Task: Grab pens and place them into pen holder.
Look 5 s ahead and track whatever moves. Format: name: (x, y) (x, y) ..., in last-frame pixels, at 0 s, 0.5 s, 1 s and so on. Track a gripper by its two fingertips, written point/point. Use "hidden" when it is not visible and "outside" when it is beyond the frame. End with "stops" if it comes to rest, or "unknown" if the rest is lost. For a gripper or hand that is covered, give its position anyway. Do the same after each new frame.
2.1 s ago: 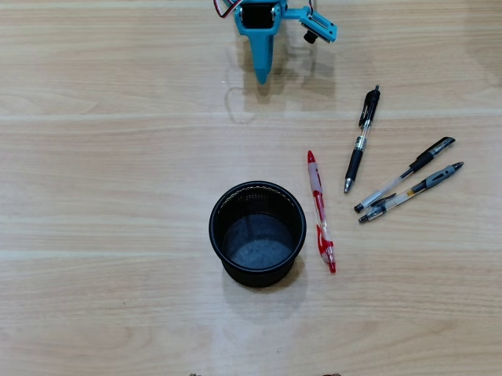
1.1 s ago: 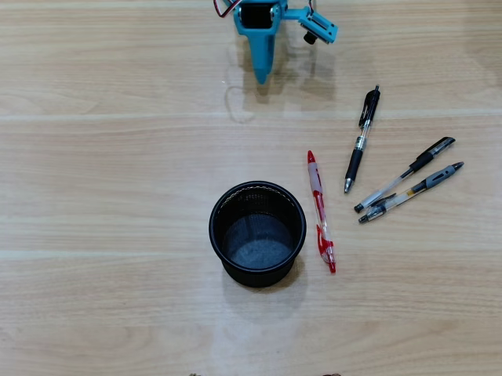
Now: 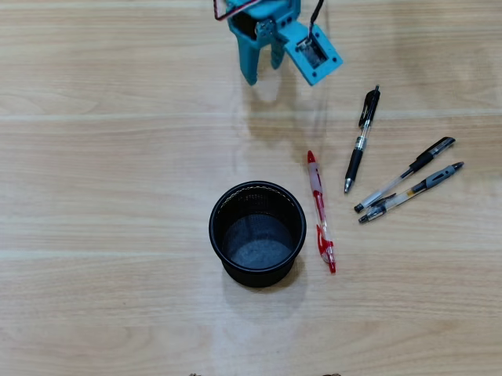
red pen: (322, 211) (322, 211) (322, 211) (336, 213) (365, 205) (336, 217) (260, 259) (261, 263) (255, 246) (260, 246) (260, 246)
gripper: (268, 80)/(281, 69) (331, 147)/(357, 132) (323, 171)/(347, 158) (317, 181)/(320, 180) (345, 170)/(349, 167) (289, 225)/(295, 223) (240, 232)/(245, 231) (254, 233)/(268, 229) (321, 155)/(345, 145) (377, 91)/(405, 84) (371, 123)/(396, 117)

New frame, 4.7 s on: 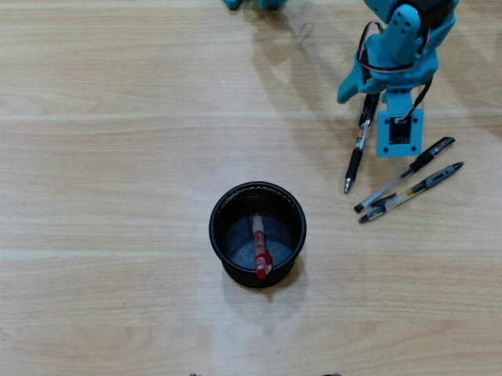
black retractable pen with silver tip: (362, 139) (366, 138) (363, 130) (337, 199) (295, 236) (261, 250) (251, 250) stops
clear pen with gray grip: (411, 193) (412, 194) (458, 187) (470, 185) (470, 185) (470, 185) (470, 185) (470, 185) (470, 185) (471, 183) (472, 180)
clear pen with black cap: (405, 175) (405, 175) (429, 183) (435, 184) stops
gripper: (369, 100)/(396, 93) (364, 127)/(382, 123) (353, 121)/(358, 120) (337, 213)/(343, 212) (255, 247)/(261, 246) (268, 242)/(281, 238) (414, 165)/(419, 162) (461, 177)/(463, 169) outside (491, 184)/(491, 175) (466, 190)/(468, 187)

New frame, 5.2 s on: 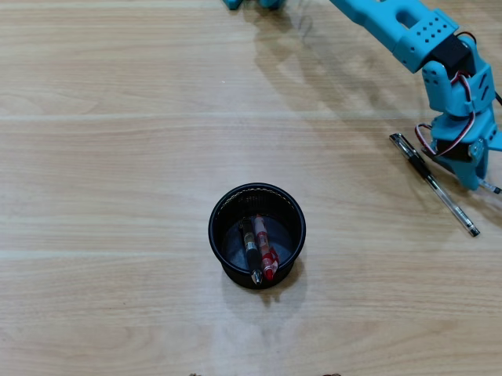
clear pen with gray grip: (473, 179) (373, 205) (242, 237) (255, 240) (260, 254) (280, 234) (285, 228) stops
clear pen with black cap: (435, 185) (438, 182) (438, 182) (438, 182) (438, 182) (438, 182) (438, 182) (438, 182) (369, 194) (283, 210) (233, 222)
gripper: (484, 188)/(485, 184) (359, 202)/(364, 201) (233, 231)/(239, 231) (246, 229)/(252, 229) (250, 244)/(259, 243) (281, 237)/(292, 236) (448, 157)/(458, 137) (423, 160)/(435, 143) (411, 172)/(414, 169) (307, 202)/(314, 202) (226, 226)/(232, 226)

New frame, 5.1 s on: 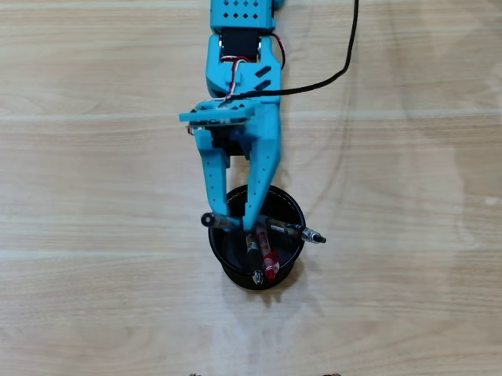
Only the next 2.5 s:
clear pen with black cap: (235, 224) (235, 213) (241, 255) stops
gripper: (228, 227)/(234, 228) (231, 224)/(240, 224) (229, 218)/(239, 219) (251, 59)/(257, 57) (251, 64)/(258, 55) (257, 75)/(261, 68)

